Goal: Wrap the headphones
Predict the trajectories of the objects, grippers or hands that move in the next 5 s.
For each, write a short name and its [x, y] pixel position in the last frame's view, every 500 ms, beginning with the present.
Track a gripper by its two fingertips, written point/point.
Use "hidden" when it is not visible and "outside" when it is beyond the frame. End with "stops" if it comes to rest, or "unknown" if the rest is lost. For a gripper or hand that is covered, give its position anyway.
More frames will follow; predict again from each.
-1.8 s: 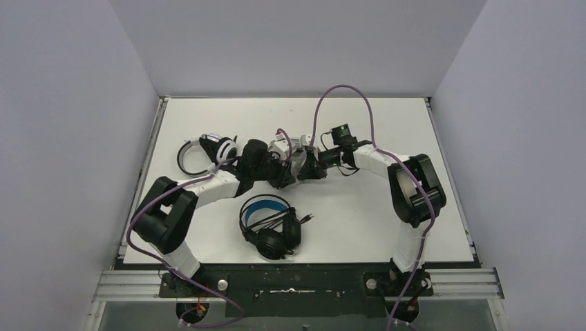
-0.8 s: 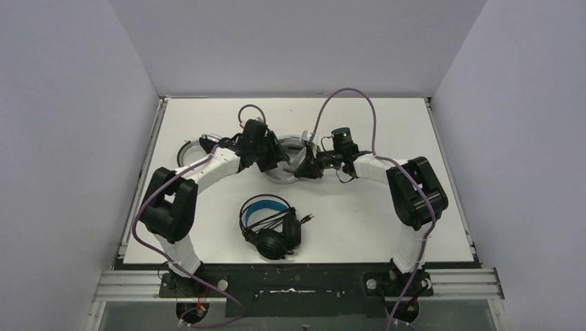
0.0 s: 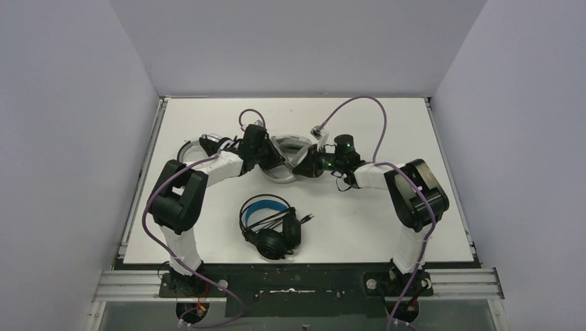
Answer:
robot's left gripper: [284, 163]/[285, 162] [282, 164]/[283, 163] [283, 164]/[285, 163] [286, 164]/[287, 163] [283, 167]/[289, 164] [281, 167]/[289, 164] [276, 165]/[286, 162] [265, 159]/[278, 157] [263, 162]/[277, 161] [266, 166]/[280, 164] [266, 170]/[280, 168]
robot's right gripper: [294, 170]/[295, 170] [295, 168]/[297, 168] [292, 173]/[293, 172] [292, 175]/[296, 173] [293, 174]/[299, 172] [294, 171]/[303, 168] [294, 169]/[304, 165] [303, 146]/[324, 139] [319, 178]/[341, 173] [318, 197]/[339, 187] [322, 194]/[333, 188]

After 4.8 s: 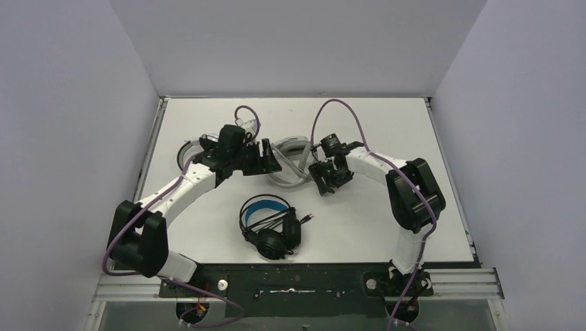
robot's left gripper: [266, 170]/[281, 168] [264, 169]/[278, 168] [257, 172]/[272, 171] [258, 173]/[273, 171] [265, 171]/[280, 169] [273, 173]/[286, 172] [289, 181]/[302, 189] [296, 179]/[307, 191] [304, 183]/[308, 187] [303, 184]/[304, 185] [302, 182]/[303, 183]
robot's right gripper: [321, 194]/[336, 187] [316, 194]/[319, 193] [307, 189]/[310, 189] [307, 193]/[321, 188] [312, 193]/[315, 192] [312, 193]/[316, 192] [309, 189]/[312, 189] [307, 188]/[310, 187] [305, 187]/[309, 186] [302, 183]/[312, 182] [310, 144]/[328, 142]

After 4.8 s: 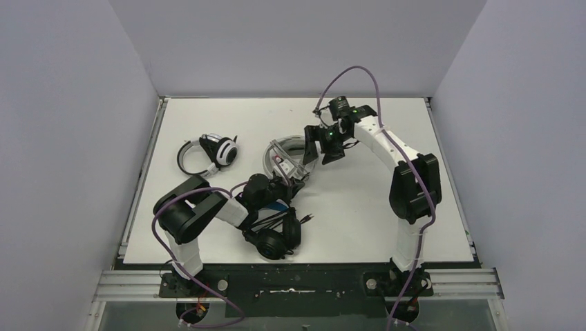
robot's left gripper: [304, 182]/[305, 183] [298, 181]/[299, 182] [289, 183]/[290, 183] [288, 183]/[288, 183] [287, 186]/[288, 185] [285, 185]/[286, 185] [290, 186]/[291, 185] [287, 188]/[289, 187] [283, 187]/[287, 186] stops
robot's right gripper: [305, 163]/[322, 163] [298, 146]/[315, 143] [307, 158]/[318, 157] [305, 157]/[315, 155] stops

